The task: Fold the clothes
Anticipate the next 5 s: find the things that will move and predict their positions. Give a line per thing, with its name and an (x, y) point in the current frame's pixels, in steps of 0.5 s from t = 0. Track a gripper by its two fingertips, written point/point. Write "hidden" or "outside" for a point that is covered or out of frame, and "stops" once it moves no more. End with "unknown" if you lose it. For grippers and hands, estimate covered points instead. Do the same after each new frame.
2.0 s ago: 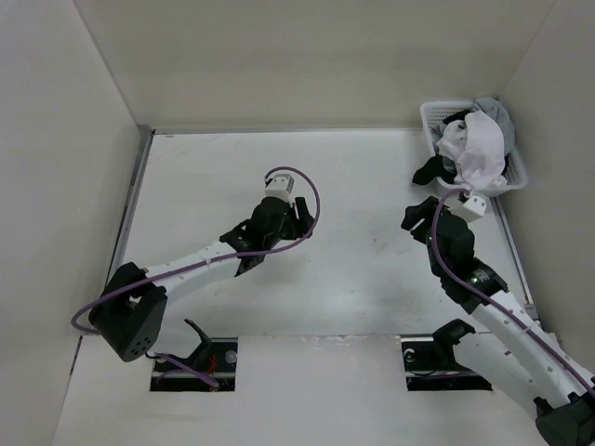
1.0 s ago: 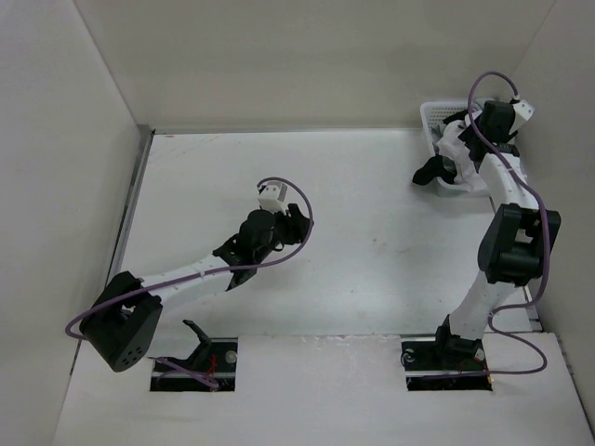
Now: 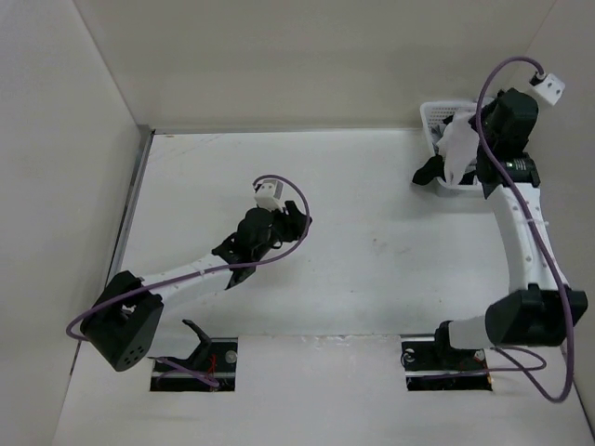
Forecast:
white tank top: (468, 145) (325, 232) (323, 235) (323, 235) (323, 235) (323, 235) (323, 235) (324, 230) (332, 237) (333, 237) (317, 236)
robot's left gripper: (294, 217)/(310, 217) (246, 201)/(261, 197) (248, 250)/(258, 246) (258, 258)/(267, 255) (257, 257)/(265, 255) (261, 260)/(270, 258) (257, 255)/(265, 253) (253, 257)/(261, 255) (270, 272)/(281, 271) (287, 243)/(289, 243) (269, 174)/(276, 169)
robot's right gripper: (487, 106)/(487, 106) (319, 175)/(330, 174) (351, 255)/(354, 255) (357, 274)/(365, 276) (356, 272)/(356, 272) (382, 259)/(382, 259) (361, 279)/(367, 280) (378, 248)/(378, 248) (390, 258)/(390, 258) (364, 280)/(364, 280) (294, 298)/(303, 295)

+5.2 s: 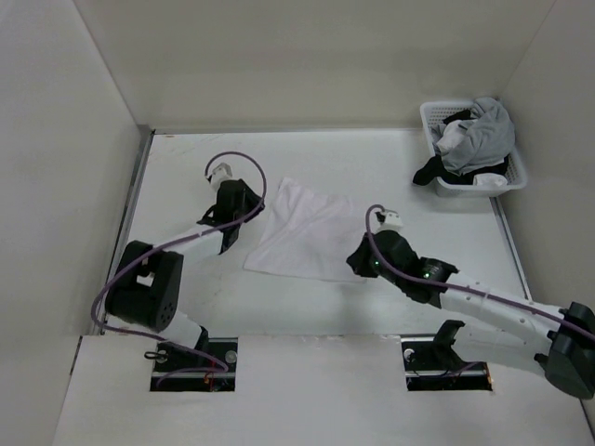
white tank top: (311, 235) (311, 235) (311, 235) (311, 235) (311, 233) (313, 221) (315, 208) (308, 182) (297, 92) (297, 158) (297, 223)
robot's left gripper: (255, 204)/(262, 199) (236, 262)/(244, 259) (241, 265)/(248, 262) (242, 257)/(245, 256) (243, 258)/(246, 257) (232, 185)/(235, 184) (168, 144)/(171, 142) (220, 112)/(223, 110) (181, 45)/(183, 42) (217, 189)/(220, 188) (215, 257)/(217, 256)
robot's right gripper: (346, 260)/(346, 260) (362, 275)/(367, 276) (360, 274)/(369, 276) (364, 279)/(373, 282) (363, 277)/(363, 277) (392, 212)/(392, 212) (445, 153)/(445, 153) (373, 86)/(373, 86) (393, 26)/(393, 26) (371, 209)/(371, 209) (353, 310)/(353, 310)

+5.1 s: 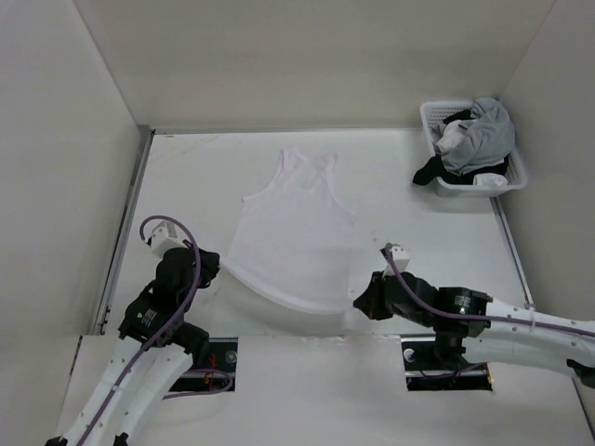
white tank top: (297, 238) (299, 206) (301, 193) (300, 193) (300, 193) (301, 196) (301, 200) (290, 228) (288, 266) (296, 247) (297, 232)
robot's left gripper: (215, 255)/(217, 254) (232, 159)/(234, 157) (243, 158)/(249, 153) (232, 223)/(240, 217) (237, 221)/(243, 215) (238, 219)/(240, 217) (238, 219)/(240, 218) (221, 202)/(223, 200) (203, 219)/(205, 218) (235, 204)/(236, 202) (230, 208)/(232, 207)
robot's right gripper: (354, 301)/(354, 301) (363, 178)/(363, 178) (360, 153)/(369, 158) (351, 225)/(351, 225) (356, 245)/(363, 247) (350, 235)/(361, 240) (351, 232)/(351, 232) (357, 238)/(357, 238) (365, 251)/(365, 251) (355, 204)/(355, 204) (360, 213)/(360, 213)

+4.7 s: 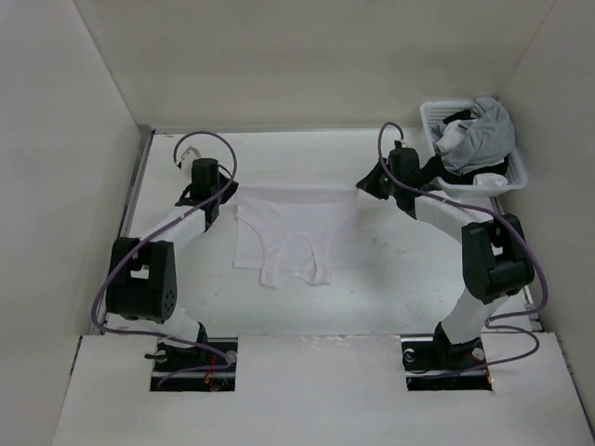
white tank top: (297, 230) (298, 235) (299, 243) (302, 245) (315, 246) (328, 246) (322, 247) (320, 245) stops
robot's left gripper: (233, 184)/(235, 182) (228, 233)/(229, 231) (224, 259)/(229, 255) (257, 243)/(263, 240) (264, 240)/(270, 237) (268, 236)/(273, 234) (263, 237)/(269, 234) (310, 233)/(315, 232) (299, 241)/(303, 239) (290, 232)/(298, 229) (252, 240)/(267, 235)
robot's right gripper: (357, 185)/(357, 185) (358, 237)/(358, 237) (358, 256)/(371, 262) (353, 245)/(357, 247) (372, 236)/(372, 236) (333, 218)/(333, 218) (290, 223)/(302, 226) (321, 225)/(321, 225) (316, 214)/(316, 214) (314, 202)/(314, 202) (352, 190)/(368, 193)

